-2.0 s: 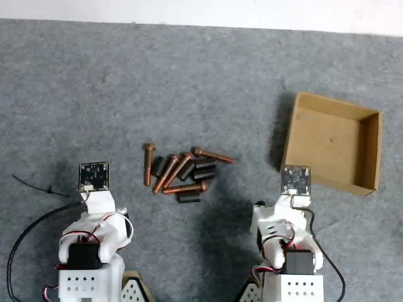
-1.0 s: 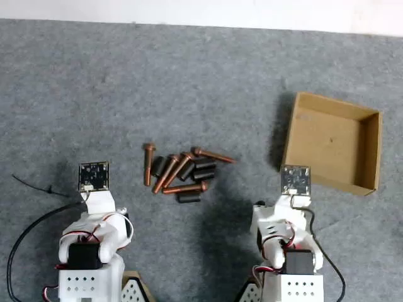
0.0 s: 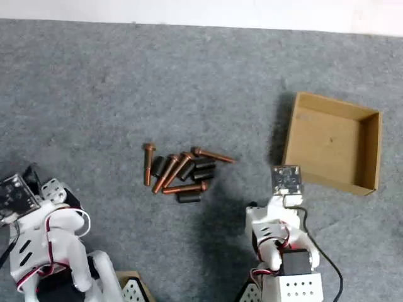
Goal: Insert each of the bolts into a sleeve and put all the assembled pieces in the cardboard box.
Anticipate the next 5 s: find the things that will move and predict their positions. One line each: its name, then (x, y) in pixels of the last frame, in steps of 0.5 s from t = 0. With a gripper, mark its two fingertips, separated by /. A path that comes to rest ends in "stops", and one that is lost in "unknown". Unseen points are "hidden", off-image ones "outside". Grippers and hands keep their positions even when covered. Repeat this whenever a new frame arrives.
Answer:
left gripper: (29, 167)/(35, 164) (53, 150)/(63, 144) (121, 152)/(139, 154) (128, 163)/(149, 167) (128, 163)/(148, 167) (126, 162)/(147, 166) (125, 162)/(145, 166) stops
right gripper: (251, 203)/(260, 204) (256, 203)/(264, 204) (264, 199)/(273, 200) (242, 183)/(255, 180) (196, 174)/(214, 165) (195, 176)/(214, 166) (195, 178)/(214, 167) stops

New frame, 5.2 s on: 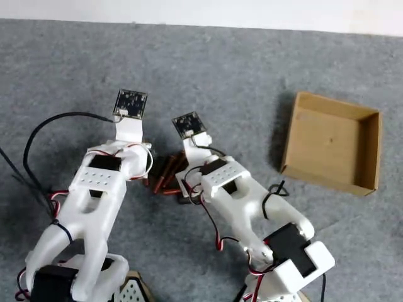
right gripper: (194, 179)/(213, 168) (194, 179)/(213, 168) (194, 179)/(213, 168) (194, 179)/(213, 168) (194, 179)/(213, 168) (194, 179)/(213, 168) (194, 178)/(213, 165) (195, 176)/(212, 163) (195, 172)/(211, 161) (201, 177)/(218, 165) (205, 178)/(221, 167)

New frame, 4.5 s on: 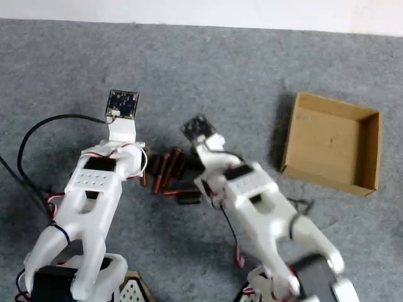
left gripper: (118, 160)/(138, 164) (118, 160)/(138, 164) (118, 160)/(138, 164) (118, 160)/(138, 164) (118, 160)/(138, 164) (118, 160)/(138, 164) (118, 160)/(138, 164) (118, 160)/(138, 164) (121, 159)/(142, 163) (131, 156)/(150, 159) (135, 156)/(148, 159)
right gripper: (201, 177)/(218, 165) (205, 178)/(221, 167) (208, 180)/(224, 169) (212, 178)/(229, 167) (206, 181)/(221, 168) (201, 185)/(214, 171) (202, 184)/(213, 174) (207, 185)/(218, 176) (212, 187)/(224, 180) stops

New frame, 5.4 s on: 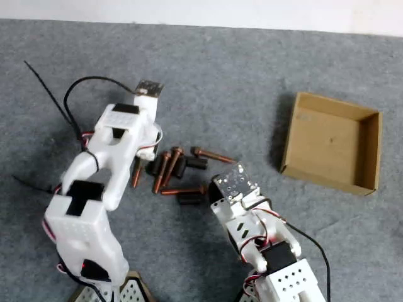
copper bolt: (139, 166) (134, 165) (131, 148) (142, 150) (158, 151) (164, 155) (163, 157) (166, 158) (172, 164) (178, 171) (185, 176)
black sleeve: (219, 186) (206, 171) (190, 178) (189, 178) (189, 178) (189, 178) (189, 180) (191, 181) (190, 181) (187, 182) (193, 183)
left gripper: (137, 157)/(145, 159) (130, 156)/(140, 157) (125, 140)/(135, 140) (129, 138)/(142, 135) (144, 143)/(156, 139) (149, 147)/(161, 142) (149, 149)/(161, 144) (152, 151)/(163, 145) (158, 156)/(170, 151) (166, 164)/(178, 158) (170, 167)/(193, 162)
right gripper: (212, 184)/(224, 178) (197, 169)/(213, 162) (180, 177)/(196, 169) (179, 177)/(196, 169) (179, 177)/(196, 169) (179, 177)/(196, 169) (180, 179)/(195, 170) (182, 180)/(197, 170) (180, 182)/(195, 171) (179, 184)/(192, 173) (185, 185)/(197, 175)

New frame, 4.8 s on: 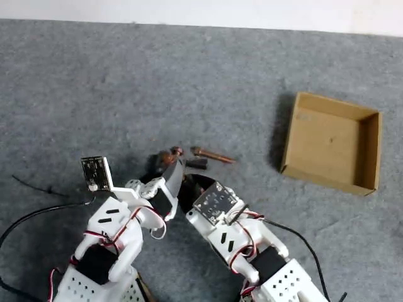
copper bolt: (178, 172) (196, 182) (250, 166) (295, 146) (314, 128) hidden hidden (307, 152) stops
black sleeve: (188, 182) (200, 185) (251, 169) (295, 148) (314, 130) hidden hidden (308, 150) stops
left gripper: (166, 164)/(179, 159) (176, 172)/(213, 168) (139, 157)/(173, 142) (117, 149)/(150, 128) (118, 150)/(150, 130) (118, 150)/(150, 130) (115, 150)/(148, 129) (111, 150)/(144, 128) stops
right gripper: (179, 184)/(192, 174) (192, 187)/(205, 177) (244, 167)/(258, 162) (287, 143)/(302, 143) (306, 132)/(320, 137) (294, 141)/(312, 147) (245, 151)/(268, 149) (193, 168)/(214, 157) (186, 167)/(205, 154) (185, 171)/(204, 156) (184, 173)/(201, 159)

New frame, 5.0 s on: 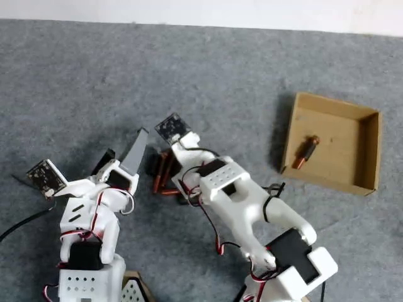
left gripper: (111, 150)/(144, 128) (111, 150)/(144, 128) (111, 150)/(144, 128) (111, 150)/(144, 128) (133, 152)/(164, 146) (151, 173)/(188, 181) (156, 171)/(188, 176) (159, 165)/(191, 169) (156, 163)/(188, 166) stops
right gripper: (184, 173)/(201, 159) (188, 172)/(201, 162) (189, 171)/(201, 162) (191, 171)/(203, 163) (201, 168)/(213, 160) (204, 174)/(217, 165) stops

